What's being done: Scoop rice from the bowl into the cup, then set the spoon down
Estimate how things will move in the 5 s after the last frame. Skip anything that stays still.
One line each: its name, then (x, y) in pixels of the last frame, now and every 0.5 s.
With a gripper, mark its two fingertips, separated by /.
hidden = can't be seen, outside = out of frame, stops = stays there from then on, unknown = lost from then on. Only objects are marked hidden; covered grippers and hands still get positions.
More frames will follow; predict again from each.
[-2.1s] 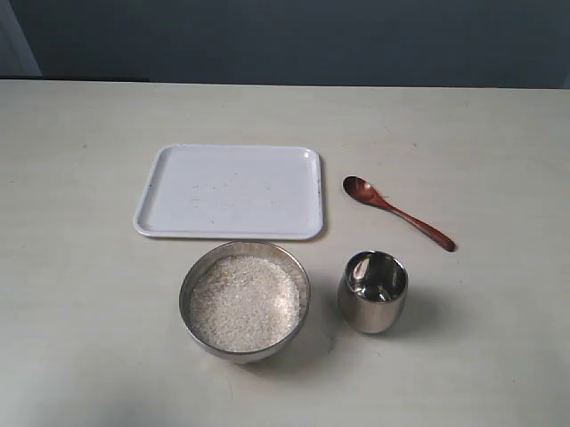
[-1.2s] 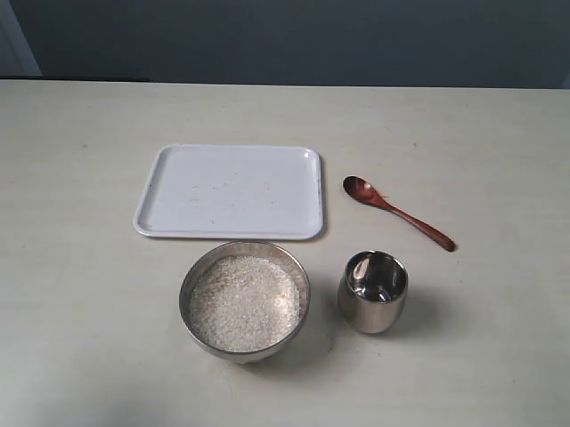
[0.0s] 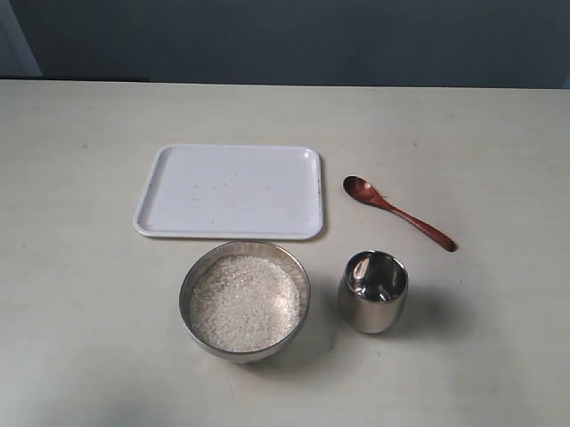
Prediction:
red-brown wooden spoon: (397, 211) (397, 211) (397, 211) (397, 211) (397, 211) (398, 211) (403, 197) (402, 142) (329, 146) (320, 203) (315, 241)
robot's right gripper: outside (427, 166)/(451, 152) (413, 212)/(433, 194) (411, 226)/(430, 210) (411, 236)/(429, 219) (411, 243)/(429, 227) (419, 240)/(426, 234) (440, 158)/(447, 147) (342, 155)/(341, 138) (367, 204)/(364, 187) (353, 229)/(348, 212)

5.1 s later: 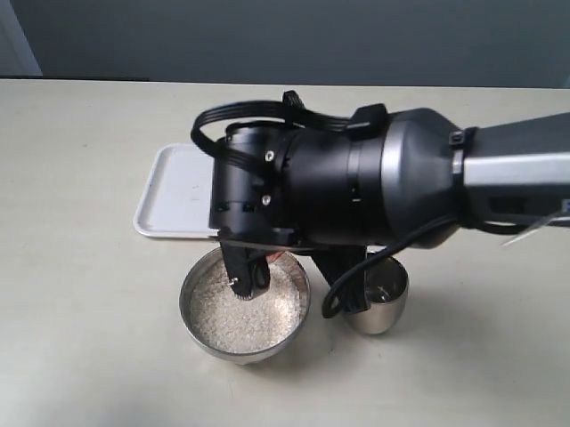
red-brown wooden spoon: (313, 249) (303, 276) (297, 287) (297, 296) (297, 308) (303, 295) (310, 276) (309, 249) (310, 231) (314, 228) (321, 226)
shiny steel cup: (373, 292) (373, 292) (373, 292) (373, 292) (373, 292) (379, 291) (385, 289) stops
robot's right gripper: (352, 234)/(348, 218) (336, 259)/(330, 244) (332, 248)/(324, 233) (332, 267)/(325, 251) (329, 286)/(321, 270) (340, 284)/(332, 269) (350, 271)/(343, 255) (335, 255)/(330, 239) (344, 239)/(342, 222) (344, 249)/(341, 232) (359, 239)/(358, 223)

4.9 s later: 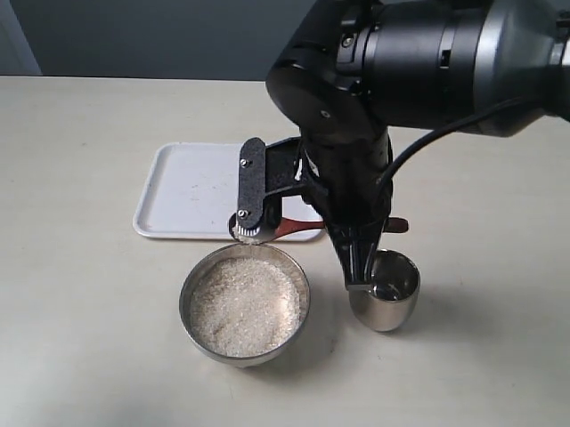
red-brown wooden spoon: (317, 226) (342, 228) (392, 231) (416, 234) (433, 247) (448, 236) (459, 232) (463, 239) (467, 246) stops
robot's right gripper: (359, 239)/(358, 223) (381, 244)/(379, 228) (439, 251)/(438, 234) (458, 257)/(457, 241) (475, 268)/(474, 251) (492, 259)/(493, 242) (515, 288)/(515, 272) (513, 287)/(514, 270) (512, 279)/(513, 263) (509, 275)/(511, 259) (508, 275)/(510, 259)

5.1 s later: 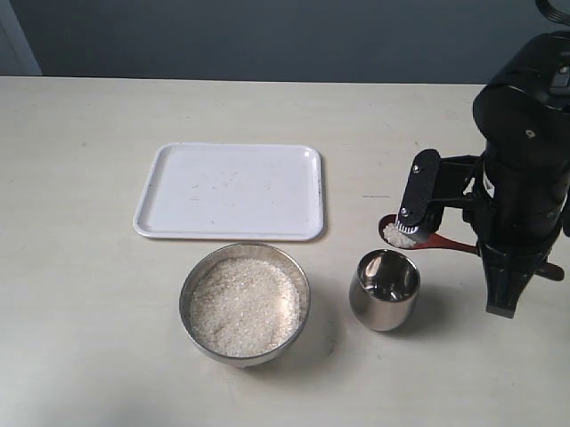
red-brown wooden spoon: (468, 248) (468, 254) (471, 256) (479, 250) (477, 245) (474, 242) (460, 240) (454, 242) (456, 247) stops
robot's right gripper: (508, 275)/(511, 259) (512, 280)/(515, 264) (516, 282)/(516, 266) (524, 274)/(525, 257) (521, 264)/(520, 247) (511, 260)/(509, 243) (501, 247)/(498, 230) (493, 248)/(490, 231) (492, 248)/(490, 231) (518, 263)/(516, 246) (512, 257)/(510, 240)

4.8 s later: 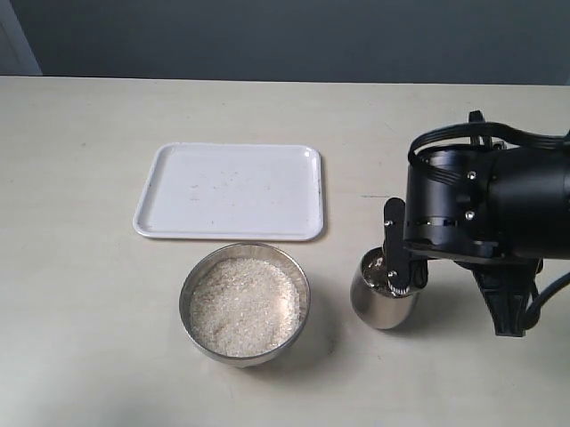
red-brown wooden spoon: (461, 249) (456, 249) (455, 246) (455, 236) (456, 223) (458, 214) (460, 226) (462, 238) (458, 229) (435, 137) (411, 44)
robot's right gripper: (518, 258)/(516, 240) (506, 263)/(503, 245) (497, 250)/(493, 232) (503, 244)/(497, 226) (496, 225)/(489, 208) (491, 214)/(485, 198) (502, 214)/(494, 198) (518, 232)/(515, 214) (524, 299)/(530, 280) (475, 228)/(485, 214) (412, 72)/(425, 60)

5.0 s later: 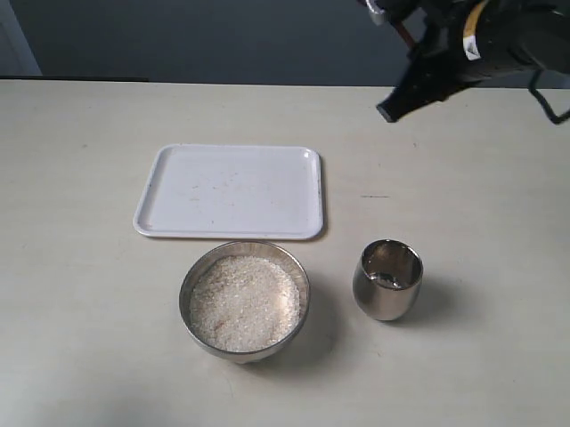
red-brown wooden spoon: (411, 44) (319, 82) (276, 171) (264, 188) (263, 192) stops
robot's right gripper: (412, 72)/(425, 60) (323, 104)/(334, 97) (289, 204)/(296, 196) (275, 208)/(282, 201) (279, 205)/(289, 193) (291, 74)/(291, 74) (390, 116)/(390, 116) (554, 120)/(554, 120) outside outside outside

